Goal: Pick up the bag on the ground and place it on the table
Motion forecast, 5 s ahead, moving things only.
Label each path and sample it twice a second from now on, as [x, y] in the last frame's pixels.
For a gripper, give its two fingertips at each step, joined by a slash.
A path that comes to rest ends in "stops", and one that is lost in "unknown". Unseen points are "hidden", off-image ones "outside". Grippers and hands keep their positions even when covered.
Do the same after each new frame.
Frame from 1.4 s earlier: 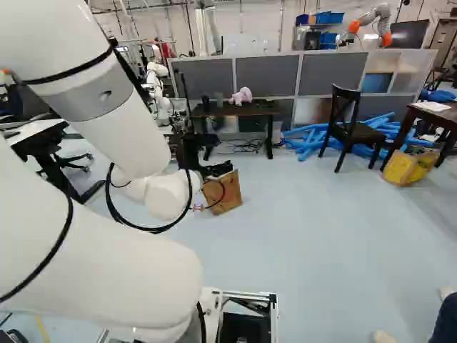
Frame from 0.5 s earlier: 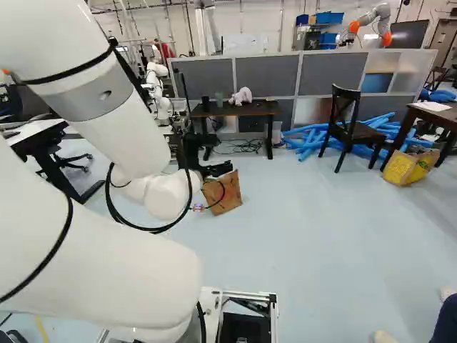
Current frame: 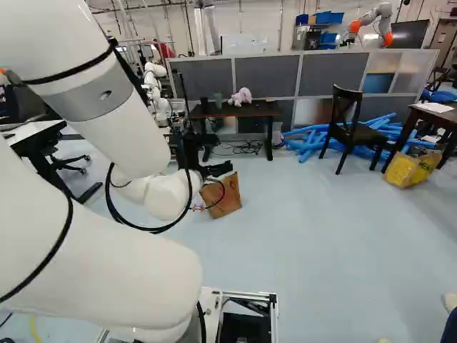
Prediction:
brown paper bag: [221, 196] [224, 202] [226, 209] [233, 218] [236, 230] [235, 237] stops
black robot gripper: [232, 166]/[224, 161] [232, 166]/[224, 161] [232, 166]/[224, 161] [232, 166]/[224, 161] [232, 166]/[224, 161] [232, 165]/[224, 160] [233, 162]/[225, 157] [236, 162]/[228, 157] [238, 167]/[231, 162] [240, 175]/[233, 168] [241, 182]/[234, 175]

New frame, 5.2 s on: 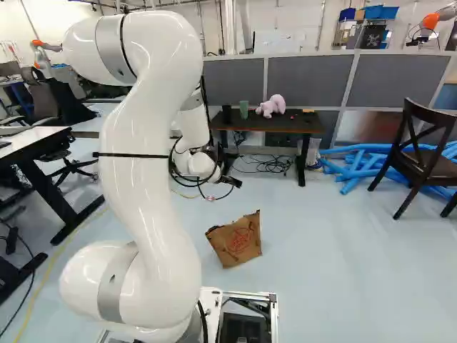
black robot gripper: [241, 185]/[235, 178] [242, 192]/[236, 184] [242, 198]/[237, 191] [241, 205]/[238, 198] [239, 212]/[238, 205] [237, 219]/[237, 212] [235, 228]/[235, 219] [234, 232]/[234, 223] [234, 237]/[235, 227] [236, 240]/[237, 230] [235, 241]/[236, 233]

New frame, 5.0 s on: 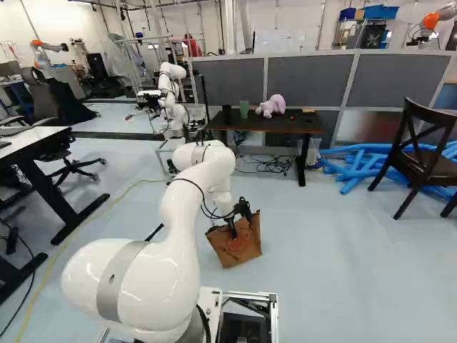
brown paper bag: [235, 239] [235, 238] [234, 236] [232, 235] [229, 237] [226, 239] [223, 241] [221, 240] [220, 238] [219, 235] [217, 233]
black robot gripper: [235, 241]/[236, 233] [234, 238]/[235, 232] [233, 235]/[234, 232] [231, 233]/[232, 231] [228, 234]/[229, 232] [225, 235]/[226, 233] [223, 235]/[224, 233] [221, 234]/[223, 232] [220, 231]/[221, 229] [219, 229]/[220, 227] [218, 226]/[219, 224]

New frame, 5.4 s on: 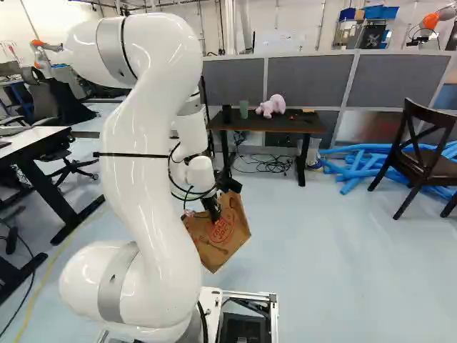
brown paper bag: [216, 231] [215, 227] [213, 223] [211, 220] [211, 217] [211, 212] [211, 205] [210, 199] [209, 194] [207, 188] [204, 181]
black robot gripper: [217, 224]/[218, 222] [216, 220]/[218, 218] [215, 216]/[216, 214] [214, 213]/[215, 211] [214, 209]/[215, 207] [214, 204]/[215, 202] [214, 199]/[215, 197] [214, 193]/[215, 191] [213, 187]/[214, 185] [211, 181]/[213, 179] [209, 174]/[211, 172]

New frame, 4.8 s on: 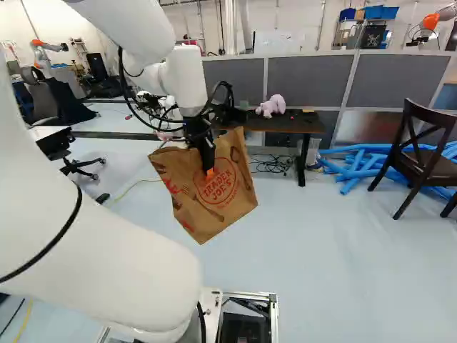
brown paper bag: [206, 184] [203, 177] [201, 171] [199, 166] stops
black robot gripper: [210, 177]/[211, 175] [208, 170]/[209, 167] [206, 163]/[208, 160] [205, 158]/[206, 155] stops

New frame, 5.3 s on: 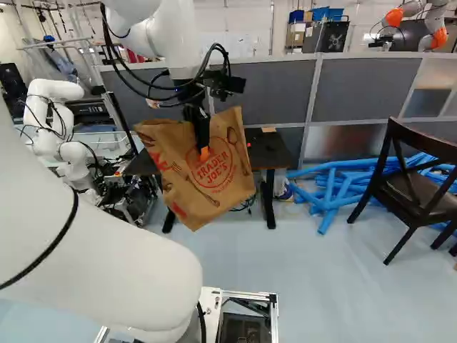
brown paper bag: [199, 166] [199, 166] [199, 165] [200, 163] [201, 159] [202, 154] [203, 148] [204, 143] [203, 140] stops
black robot gripper: [205, 158]/[206, 155] [205, 158]/[206, 155] [205, 158]/[207, 155] [206, 156]/[207, 153] [206, 151]/[207, 148] [206, 146]/[207, 144] [206, 141]/[207, 138] [207, 136]/[208, 133] [206, 134]/[207, 131] [205, 132]/[206, 129] [203, 131]/[204, 129]

